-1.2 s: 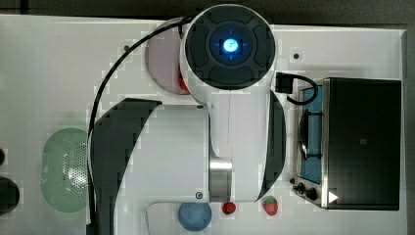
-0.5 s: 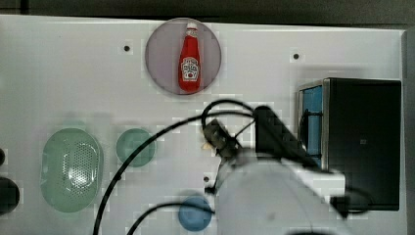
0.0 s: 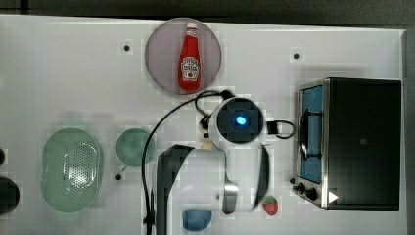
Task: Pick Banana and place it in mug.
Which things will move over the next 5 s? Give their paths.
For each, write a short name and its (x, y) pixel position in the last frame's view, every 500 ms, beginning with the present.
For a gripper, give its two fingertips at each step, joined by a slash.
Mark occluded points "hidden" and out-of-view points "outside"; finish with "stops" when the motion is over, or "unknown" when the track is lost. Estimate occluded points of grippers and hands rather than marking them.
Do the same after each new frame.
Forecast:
peeled yellow toy banana: (215, 142) hidden hidden hidden hidden hidden hidden (130, 158) hidden hidden hidden
gripper: (239, 152)/(213, 132) (231, 142)/(205, 130) (228, 144)/(204, 135) (224, 140)/(211, 135) (221, 140)/(210, 135) (231, 134)/(214, 127) (136, 146)/(120, 138) (116, 163)/(103, 155) (141, 161)/(122, 146) (136, 152)/(112, 132) (159, 152)/(132, 123)

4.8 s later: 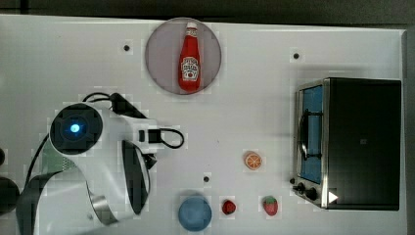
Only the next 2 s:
gripper: (147, 156)/(122, 132) (198, 148)/(168, 109) (268, 169)/(244, 126) (243, 165)/(216, 126) (245, 163)/(217, 123)

